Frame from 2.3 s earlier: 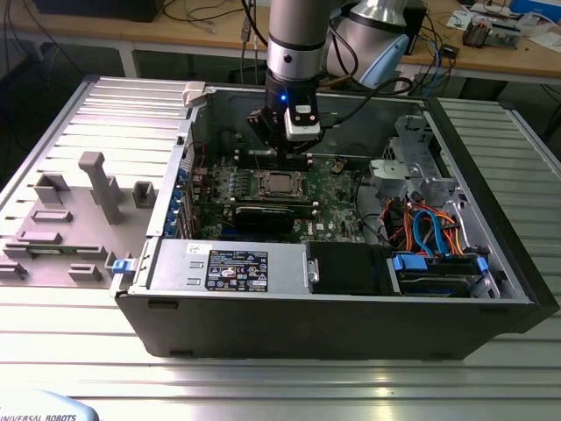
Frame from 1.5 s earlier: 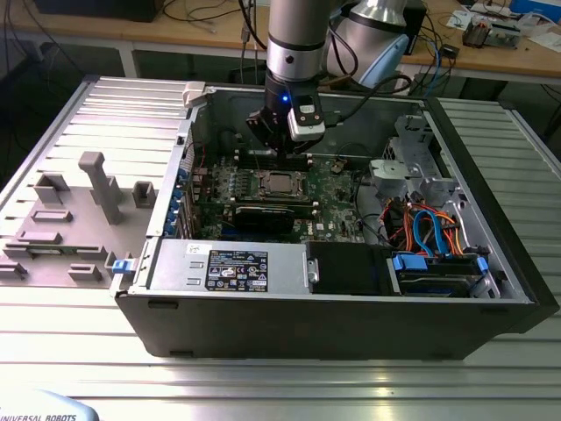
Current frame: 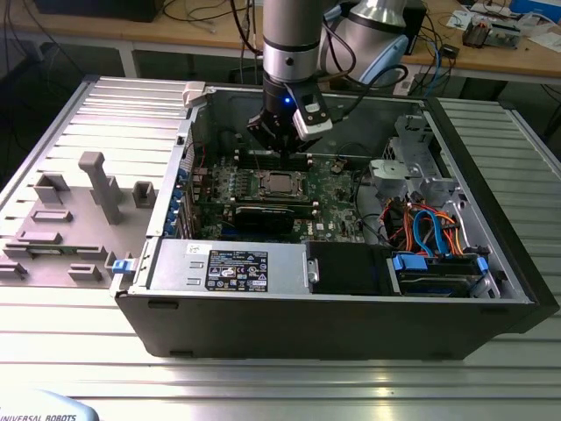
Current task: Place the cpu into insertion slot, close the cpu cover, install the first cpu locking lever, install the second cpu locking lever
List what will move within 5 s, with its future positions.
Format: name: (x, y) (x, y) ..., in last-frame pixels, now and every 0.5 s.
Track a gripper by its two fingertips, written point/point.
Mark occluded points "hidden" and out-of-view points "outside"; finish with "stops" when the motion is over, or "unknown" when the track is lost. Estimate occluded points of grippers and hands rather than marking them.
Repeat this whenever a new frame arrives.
gripper: (284, 167)/(284, 167) (284, 167)/(284, 167) (284, 167)/(284, 167) (284, 167)/(284, 167) (284, 167)/(284, 167) (284, 167)/(283, 167) (276, 167)/(276, 167) (268, 166)/(268, 166) (265, 166)/(265, 166) (264, 166)/(264, 166) (257, 166)/(257, 166)

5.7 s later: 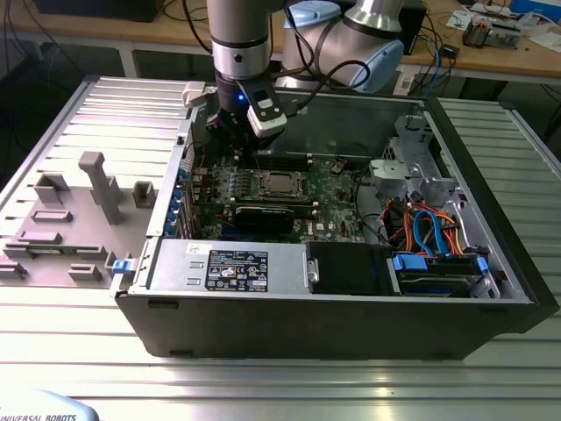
gripper: (250, 165)/(249, 165) (247, 163)/(247, 163) (247, 160)/(246, 160) (246, 156)/(245, 156) (246, 154)/(246, 154) (249, 154)/(248, 154) (250, 152)/(250, 152) stops

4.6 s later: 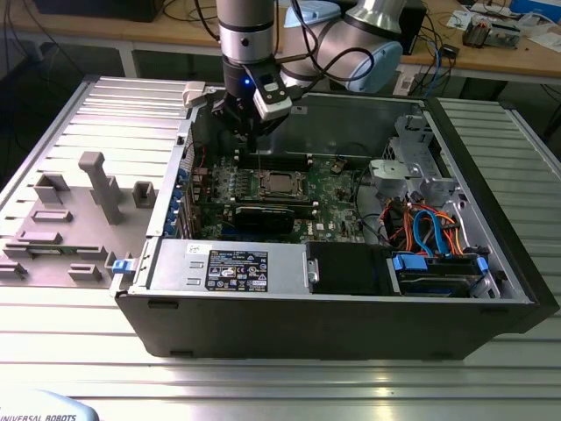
gripper: (253, 151)/(252, 151) (255, 152)/(255, 152) (258, 152)/(258, 152) (263, 152)/(262, 152) (268, 152)/(267, 152) (268, 153)/(268, 153) stops

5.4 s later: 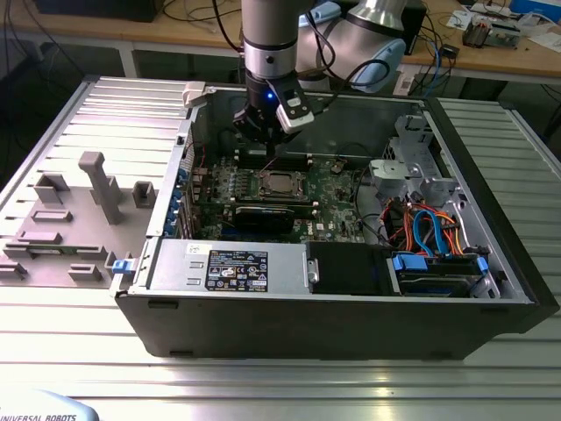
gripper: (270, 158)/(270, 158) (271, 158)/(270, 158) (271, 158)/(270, 158) (271, 158)/(270, 158) (271, 157)/(271, 157) (274, 156)/(274, 156) (277, 156)/(277, 156) (281, 158)/(280, 158) (283, 161)/(283, 161) stops

